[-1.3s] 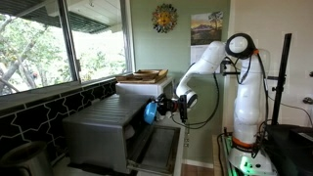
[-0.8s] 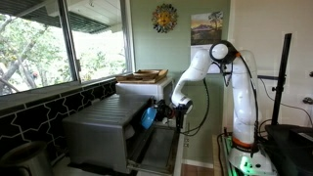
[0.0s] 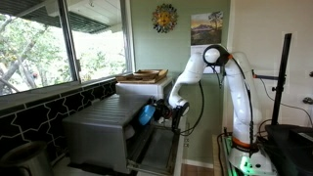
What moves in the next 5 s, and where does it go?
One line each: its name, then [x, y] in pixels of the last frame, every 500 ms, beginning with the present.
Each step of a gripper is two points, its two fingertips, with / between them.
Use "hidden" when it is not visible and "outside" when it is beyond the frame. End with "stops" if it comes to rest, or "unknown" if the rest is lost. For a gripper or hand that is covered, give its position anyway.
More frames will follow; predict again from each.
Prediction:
blue bowl: [147, 115] [146, 115] [146, 116] [145, 116] [148, 115] [151, 115] [154, 115] [155, 115] [156, 115] [158, 116] [156, 116]
gripper: [152, 107]/[152, 106] [152, 107]/[152, 106] [151, 108]/[151, 107] [150, 108]/[150, 107] [151, 108]/[151, 107] [155, 109]/[155, 109] [160, 107]/[161, 107] [161, 108]/[161, 107] [163, 107]/[163, 107] [167, 110]/[168, 109] [163, 112]/[164, 111]

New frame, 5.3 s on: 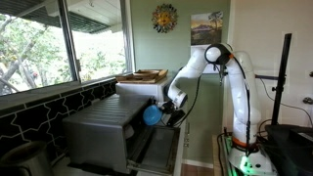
blue bowl: [152, 115] [150, 115] [147, 115] [146, 115] [145, 115] [144, 115] [144, 115] [145, 116] [146, 116] [144, 117] [142, 119]
gripper: [160, 111]/[160, 110] [155, 110]/[156, 109] [152, 111]/[153, 110] [148, 114]/[154, 108] [147, 115]/[153, 103] [146, 115]/[149, 103] [147, 115]/[148, 103] [151, 117]/[150, 106] [154, 119]/[150, 108] [152, 120]/[146, 110] [151, 123]/[145, 116]

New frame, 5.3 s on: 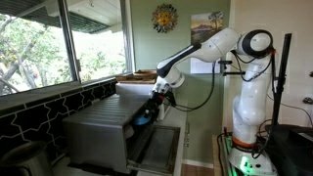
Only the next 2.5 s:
gripper: [151, 123]/[146, 119] [154, 120]/[152, 119] [159, 110]/[159, 109] [161, 97]/[162, 97] [166, 88]/[167, 87] [169, 86]/[170, 85]

